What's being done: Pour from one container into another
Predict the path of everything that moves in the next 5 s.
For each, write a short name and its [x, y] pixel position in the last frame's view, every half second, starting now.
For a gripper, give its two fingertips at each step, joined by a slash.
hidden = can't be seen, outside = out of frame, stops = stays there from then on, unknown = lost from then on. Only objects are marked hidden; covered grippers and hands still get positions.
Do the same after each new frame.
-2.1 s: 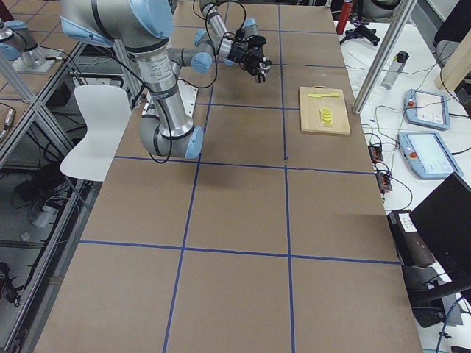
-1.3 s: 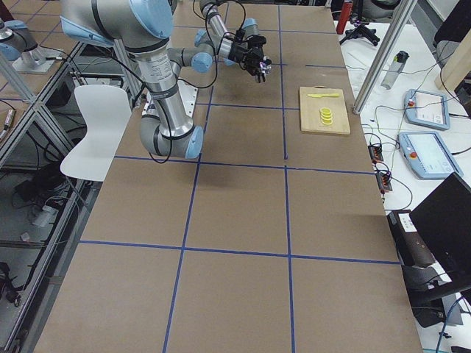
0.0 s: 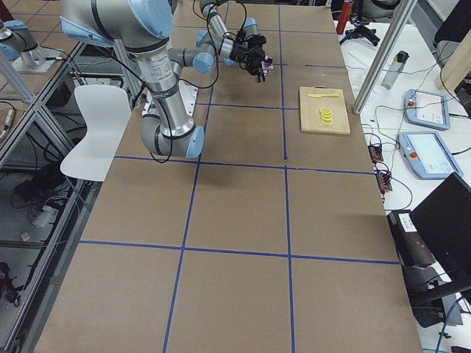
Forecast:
small clear glass cup: [267, 67] [267, 67] [268, 66] [268, 64] [267, 60] [267, 55] [266, 59] [266, 65] [266, 72] [264, 93] [261, 117]
robot's right gripper: [269, 69]/[272, 63] [269, 68]/[273, 63] [269, 68]/[273, 62] [269, 66]/[273, 60] [269, 61]/[273, 56] [268, 56]/[272, 52] [267, 57]/[272, 55] [269, 59]/[273, 60] [267, 69]/[271, 72] [265, 87]/[267, 93] [264, 112]/[265, 119]

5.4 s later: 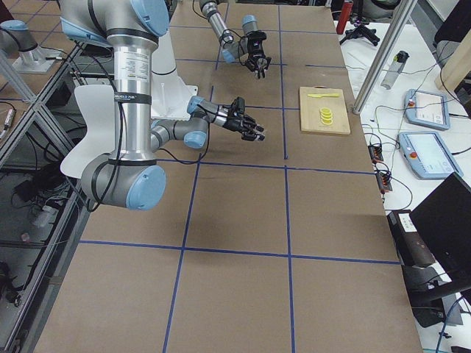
metal jigger: [261, 68] [261, 67] [261, 65] [263, 60] [265, 45] [268, 30] [271, 16] [269, 12] [264, 19] [258, 27] [256, 30]
robot's left gripper: [263, 78]/[259, 79] [263, 78]/[259, 79] [262, 77]/[259, 77] [263, 72]/[260, 72] [269, 55]/[266, 56] [273, 37]/[270, 37] [278, 18]/[277, 20] [276, 10]/[276, 12] [267, 19]/[267, 21] [262, 30]/[262, 32] [261, 36]/[261, 37]
robot's right gripper: [264, 132]/[264, 139] [263, 147]/[263, 154] [263, 138]/[264, 145] [263, 129]/[264, 136] stops

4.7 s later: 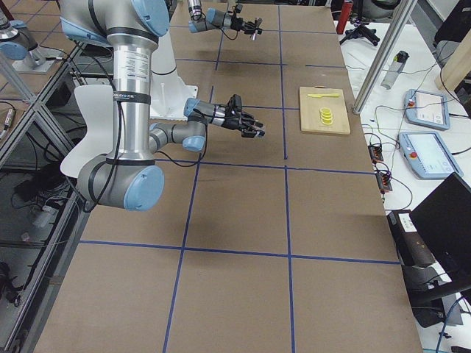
metal jigger: [256, 29] [256, 31] [256, 34] [254, 38] [252, 43] stops
robot's left gripper: [261, 32]/[261, 34] [261, 37]/[261, 38] [262, 37]/[262, 39] [260, 41]/[259, 42] [257, 47]/[256, 48] [256, 49]/[255, 50] [255, 51]/[255, 52] [255, 51]/[255, 53] [256, 49]/[255, 51] stops

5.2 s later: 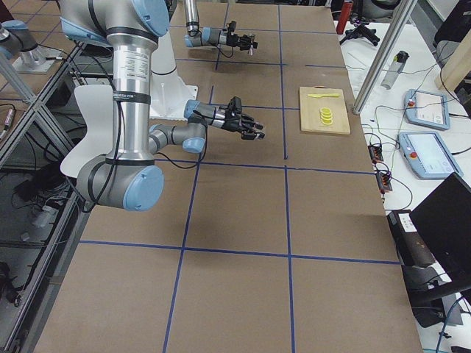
robot's left gripper: [257, 46]/[256, 48] [257, 46]/[256, 48] [257, 46]/[256, 49] [257, 46]/[256, 49] [257, 47]/[256, 50] [256, 47]/[256, 51] [256, 46]/[255, 51] [256, 44]/[254, 51] [256, 40]/[254, 48] [257, 30]/[254, 38] [262, 16]/[257, 25]

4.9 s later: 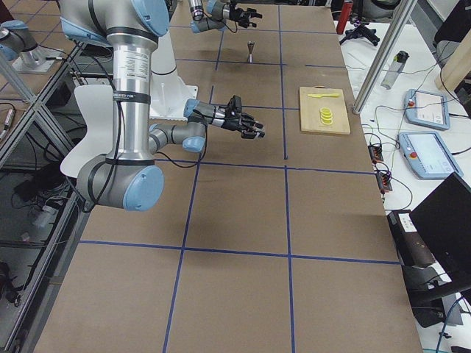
small clear glass cup: [259, 132] [259, 132] [259, 132] [259, 132] [259, 133] [258, 136] [254, 144] [250, 152] [247, 158] [245, 164] [245, 164]
robot's left gripper: [261, 18]/[256, 27] [273, 8]/[265, 18] outside/[280, 8] outside outside outside stops
robot's right gripper: [263, 128]/[264, 135] [263, 129]/[264, 136] [263, 129]/[264, 136] [263, 129]/[264, 137] [263, 129]/[264, 136] [261, 132]/[263, 139] [261, 142]/[262, 149] [255, 149]/[255, 157] [251, 157]/[250, 165] stops

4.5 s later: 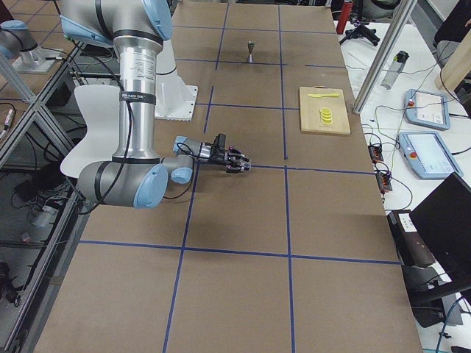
robot's right gripper: [250, 161]/[249, 169] [249, 160]/[249, 168] [249, 160]/[249, 168] [248, 158]/[248, 169] [247, 155]/[247, 170] [248, 152]/[248, 166] [251, 141]/[252, 155] [268, 149]/[271, 162] [286, 178]/[292, 193] [287, 214]/[298, 232] [280, 225]/[289, 249]

